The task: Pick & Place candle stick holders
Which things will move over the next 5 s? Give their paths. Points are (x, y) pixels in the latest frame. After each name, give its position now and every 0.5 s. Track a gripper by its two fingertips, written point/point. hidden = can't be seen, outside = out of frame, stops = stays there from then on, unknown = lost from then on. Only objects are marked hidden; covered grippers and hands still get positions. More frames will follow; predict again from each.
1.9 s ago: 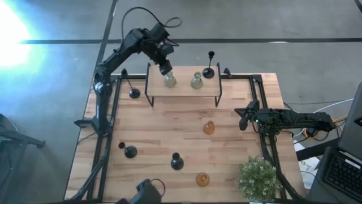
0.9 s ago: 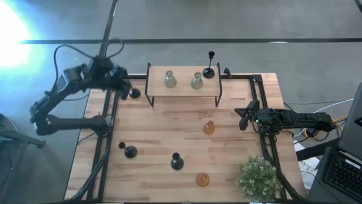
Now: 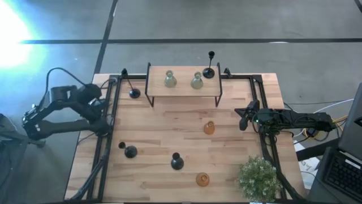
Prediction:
black candlestick holder: (128, 150) (128, 150) (128, 150) (128, 150) (128, 150) (128, 150) (128, 150) (128, 150) (130, 152) (134, 137) (157, 115)
robot's left gripper: (114, 128)/(114, 129) (108, 143)/(109, 143) (111, 152)/(111, 152) (115, 151)/(115, 151) (117, 149)/(118, 152) (118, 149)/(120, 151) (118, 143)/(120, 145) (122, 143)/(123, 146) (125, 144)/(125, 144) (124, 129)/(125, 130) (150, 101)/(150, 102)

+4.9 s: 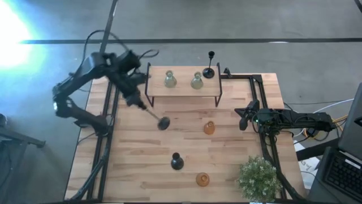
black candlestick holder: (154, 116) (164, 111) (163, 108) (163, 108) (163, 108) (163, 108) (164, 107) (165, 105) (166, 103) stops
robot's left gripper: (144, 105)/(144, 105) (154, 100)/(154, 101) (154, 98)/(154, 99) (154, 98)/(154, 99) (154, 98)/(154, 99) (154, 98)/(154, 99) (154, 99)/(154, 99) (154, 94)/(154, 94) (154, 93)/(154, 93) (154, 93)/(154, 93) (158, 88)/(158, 90)
robot's right gripper: (234, 110)/(234, 110) (234, 110)/(234, 110) (235, 109)/(235, 109) (242, 89)/(242, 88) (240, 79)/(240, 79) (192, 87)/(192, 87) (178, 96)/(178, 93) (169, 102)/(171, 95) (166, 105)/(168, 99) (167, 103)/(167, 102) (167, 101)/(167, 101)

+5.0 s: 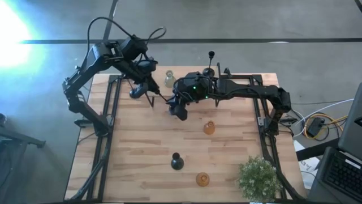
black candlestick holder: (167, 101) (171, 88) (176, 83) (179, 80) (183, 72) (183, 69) (182, 69) (180, 69) (180, 68) (180, 65) (175, 63)
robot's left gripper: (158, 88)/(158, 90) (157, 67)/(158, 73) (150, 63)/(151, 69) (162, 63)/(162, 69) (153, 55)/(153, 62) (175, 57)/(173, 63) (180, 58)/(178, 64) (180, 60)/(179, 64) (180, 61)/(179, 62) (178, 61)/(178, 61) (174, 47)/(174, 48)
robot's right gripper: (167, 101)/(167, 101) (172, 88)/(172, 88) (178, 86)/(178, 86) (182, 79)/(182, 79) (186, 72)/(186, 72) (185, 70)/(185, 70) (184, 71)/(184, 71) (182, 70)/(182, 70) (182, 70)/(182, 70) (197, 72)/(199, 67) (231, 76)/(238, 71)

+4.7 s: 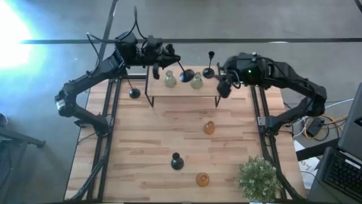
black candlestick holder: (180, 64) (171, 62) (162, 59) (160, 61) (159, 63) stops
robot's left gripper: (178, 56)/(178, 56) (168, 45)/(169, 45) (162, 49)/(163, 50) (158, 55)/(159, 55) (158, 56)/(159, 56) (159, 58)/(160, 59) (160, 60)/(160, 60) (158, 60)/(162, 62) (154, 59)/(159, 62) (148, 61)/(153, 64) (132, 70)/(136, 74)
robot's right gripper: (214, 76)/(219, 70) (233, 78)/(239, 74) (228, 85)/(234, 82) stops

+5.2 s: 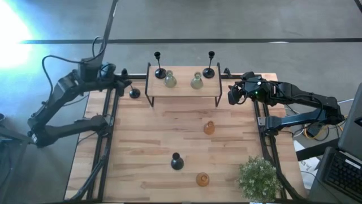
black candlestick holder: (131, 84) (131, 84) (131, 84) (131, 84) (131, 84) (131, 84) (128, 78) (130, 71) (143, 70) (152, 73) (153, 76)
robot's left gripper: (126, 77)/(131, 81) (119, 86)/(126, 88) (122, 85)/(129, 85) (128, 84)/(134, 84) (130, 80)/(137, 80) (127, 78)/(133, 79) (130, 74)/(131, 74) (127, 57)/(127, 57) (146, 61)/(146, 62) (154, 64)/(154, 65) (155, 69)/(155, 69)

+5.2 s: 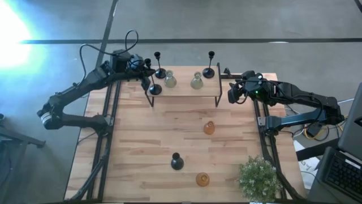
robot's left gripper: (154, 70)/(155, 70) (155, 70)/(155, 70) (154, 70)/(155, 71) (154, 69)/(156, 72) (151, 68)/(155, 74) (139, 65)/(143, 71) (132, 88)/(134, 94) (130, 87)/(132, 92) stops
robot's right gripper: (230, 84)/(235, 81) (230, 84)/(235, 81) (230, 84)/(235, 81) (230, 84)/(235, 81) (230, 84)/(235, 81) (230, 84)/(234, 81) (219, 104)/(219, 100) (205, 136)/(204, 134) (190, 149)/(189, 144) (184, 159)/(181, 153) (179, 161)/(176, 157)

